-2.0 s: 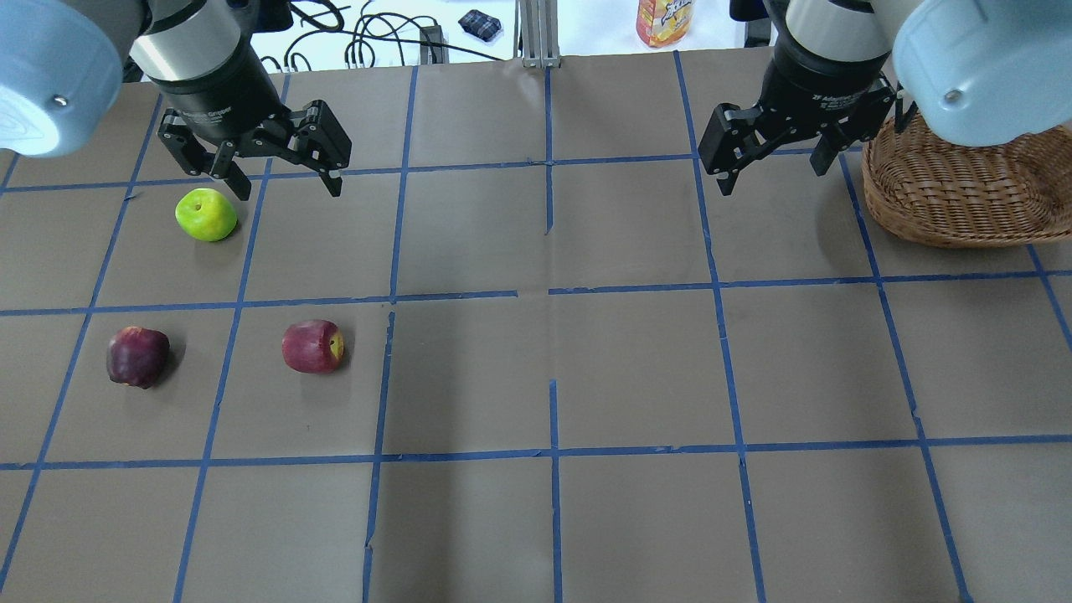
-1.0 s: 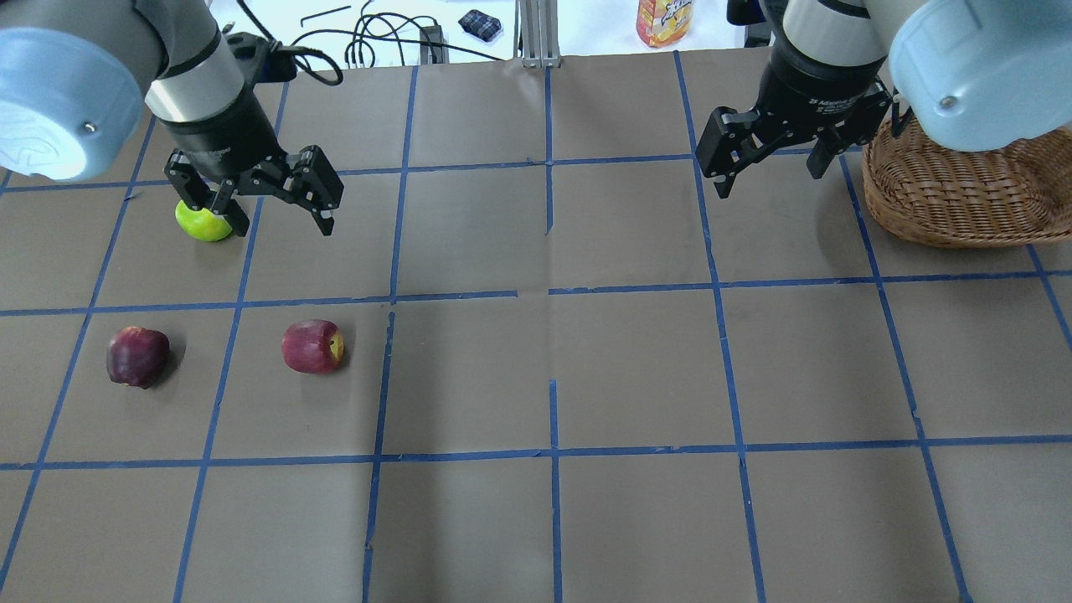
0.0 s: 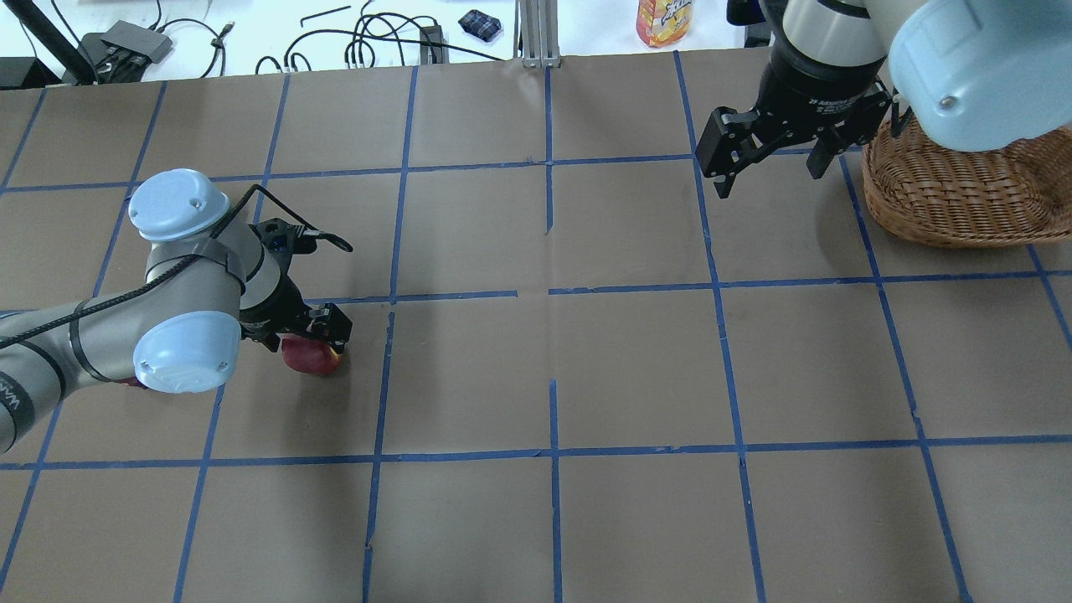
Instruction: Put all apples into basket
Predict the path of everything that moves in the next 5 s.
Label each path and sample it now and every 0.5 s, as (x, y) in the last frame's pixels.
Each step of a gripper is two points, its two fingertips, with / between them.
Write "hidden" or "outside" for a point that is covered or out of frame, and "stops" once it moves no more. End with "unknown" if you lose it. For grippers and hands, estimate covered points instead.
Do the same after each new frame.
red apple: (312, 348) (310, 337) (395, 306) (505, 303) (568, 307) (583, 308) (583, 312) (583, 314) (583, 314) (585, 311) (602, 284)
robot's left gripper: (281, 345)/(340, 346) (294, 342)/(338, 343) (358, 303)/(402, 298) (497, 304)/(538, 297) (548, 306)/(600, 301) (500, 257)/(560, 249) (337, 231)/(397, 224) (165, 263)/(226, 271) (80, 321)/(137, 326) (106, 352)/(157, 353) (128, 353)/(171, 353)
robot's right gripper: (723, 190)/(808, 173) (723, 190)/(809, 173) (724, 188)/(809, 171) (722, 183)/(808, 166) (718, 172)/(803, 156) (692, 237)/(764, 226) (612, 265)/(678, 262) (562, 279)/(625, 285) (560, 302)/(620, 308) (561, 311)/(618, 317) (578, 283)/(622, 288)

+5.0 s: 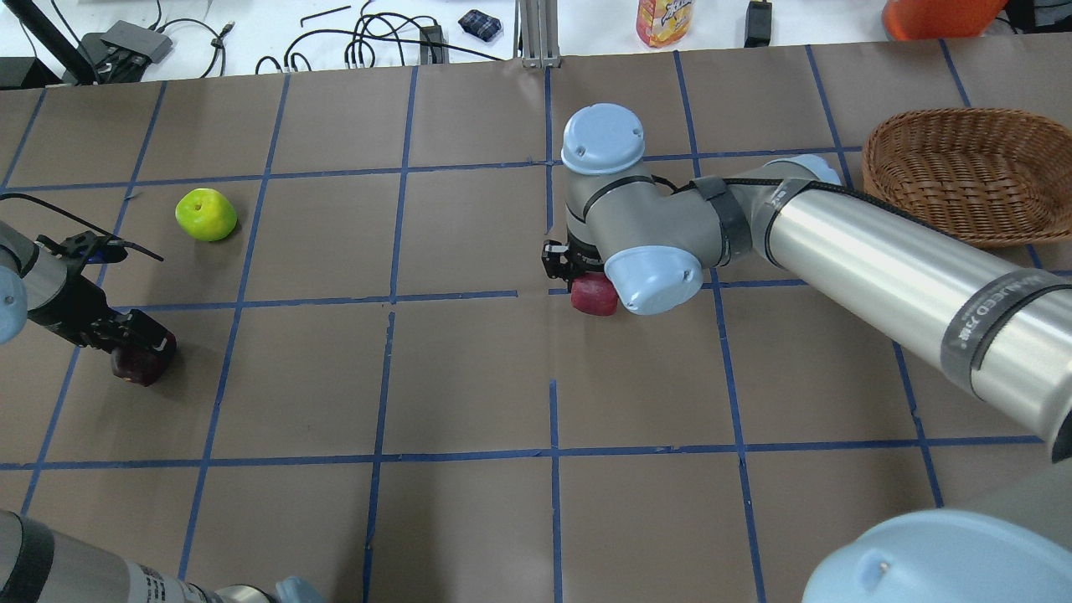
red apple: (595, 290) (734, 201) (923, 169) (952, 161) (935, 164) (952, 154) (962, 149) stops
dark purple-red apple: (144, 355) (192, 300) (378, 245) (485, 250) (520, 231) (535, 237) (535, 236) (531, 235) (535, 240) stops
robot's left gripper: (127, 353)/(172, 353) (170, 291)/(215, 293) (355, 239)/(405, 237) (462, 245)/(512, 241) (495, 226)/(544, 222) (514, 238)/(563, 233) (510, 233)/(568, 228) (476, 209)/(537, 202) (328, 197)/(390, 195) (192, 213)/(246, 219) (161, 207)/(210, 218)
robot's right gripper: (576, 287)/(619, 292) (712, 195)/(760, 201) (890, 169)/(938, 172) (925, 158)/(971, 162) (920, 153)/(966, 158) (917, 151)/(965, 157) (882, 143)/(936, 147) (759, 140)/(824, 135) (603, 178)/(670, 178) (503, 214)/(565, 210) (499, 225)/(558, 219)

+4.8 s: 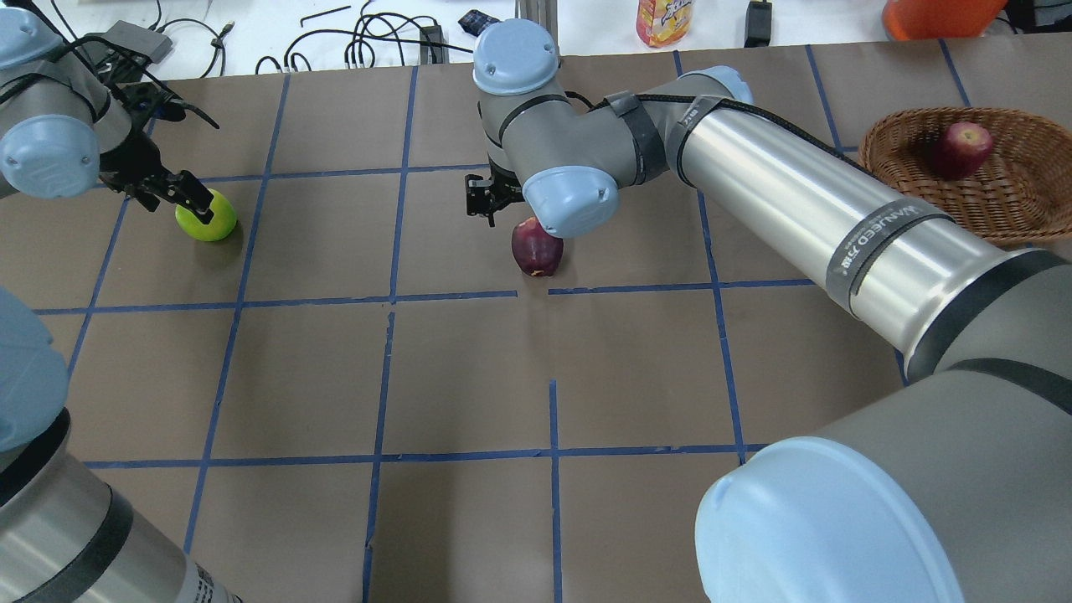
dark purple-red apple: (536, 246) (535, 248) (536, 249) (641, 217) (747, 185) (853, 153) (913, 155) (911, 171) stops
green apple: (206, 214) (206, 212) (207, 209) (257, 207) (307, 204) (358, 201) (391, 204) (451, 204) (497, 223) (541, 244) (555, 253)
robot's left gripper: (158, 207)/(209, 218) (176, 213)/(223, 223) (191, 211)/(234, 218) (224, 201)/(267, 202) (292, 205)/(340, 202) (339, 210)/(389, 202) (369, 215)/(420, 203) (425, 216)/(476, 203) (495, 230)/(544, 220) (519, 243)/(575, 228) (457, 190)/(513, 174)
robot's right gripper: (494, 221)/(554, 215) (503, 238)/(560, 232) (508, 248)/(562, 243) (523, 226)/(572, 223) (641, 178)/(693, 177) (818, 154)/(869, 142) (893, 161)/(942, 142) (897, 179)/(950, 160) (852, 173)/(908, 154) (755, 182)/(816, 167) (691, 202)/(754, 191)

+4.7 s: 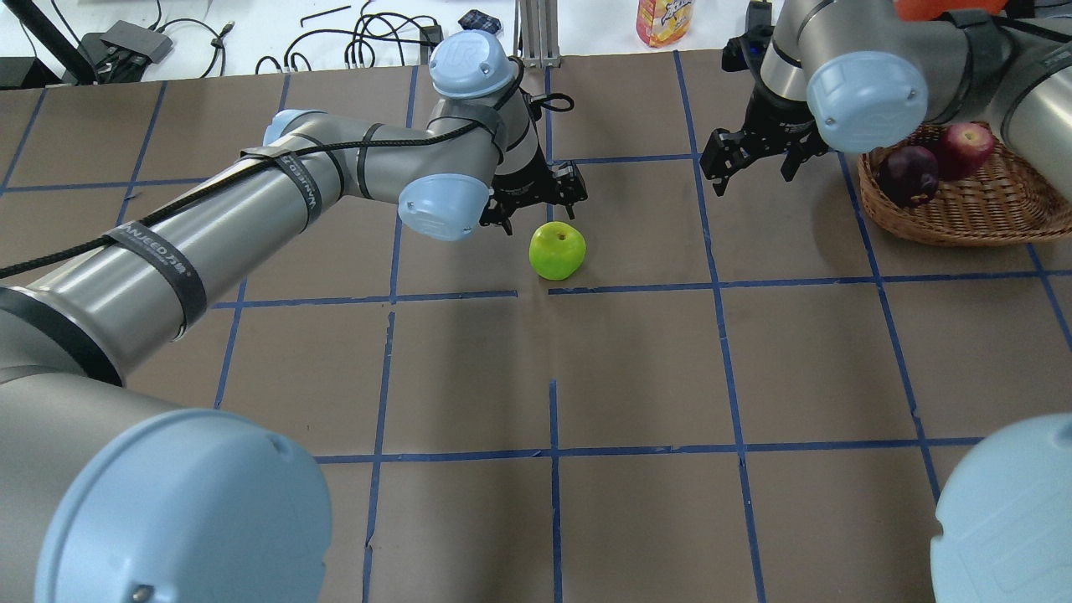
green apple: (558, 251) (553, 253) (549, 256) (545, 258) (543, 259) (543, 260) (565, 249) (633, 214) (743, 184) (879, 156) (972, 148)
robot's left gripper: (512, 230)/(568, 215) (408, 169)/(464, 151) (311, 150)/(373, 139) (268, 145)/(339, 144) (267, 139)/(340, 136) (268, 161)/(342, 157) (266, 161)/(342, 154) (272, 163)/(348, 153) (266, 172)/(347, 159) (275, 171)/(359, 159) (274, 166)/(358, 154)
robot's right gripper: (724, 190)/(787, 177) (663, 209)/(726, 200) (565, 223)/(627, 224) (525, 237)/(585, 241) (513, 238)/(572, 240) (515, 249)/(573, 247) (518, 261)/(573, 256) (564, 234)/(616, 227) (739, 174)/(793, 161) (882, 151)/(933, 128) (965, 159)/(1010, 135)

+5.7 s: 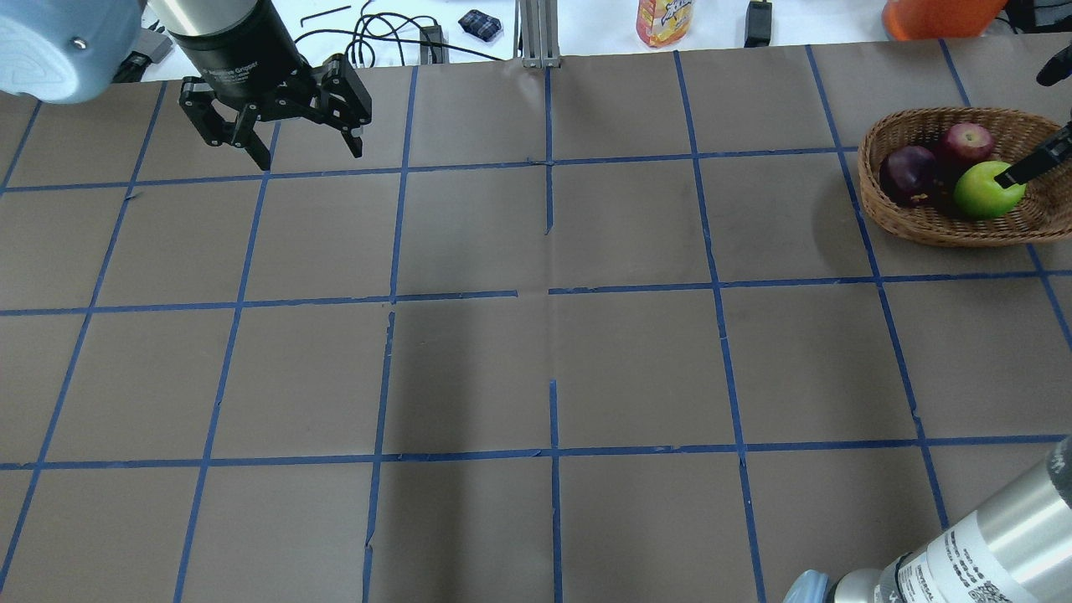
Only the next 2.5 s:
robot's right gripper: (1004, 179)/(1049, 149) (1020, 137)/(1070, 109) (927, 138)/(998, 122) (786, 156)/(873, 142) (717, 152)/(808, 142) (712, 155)/(802, 144)

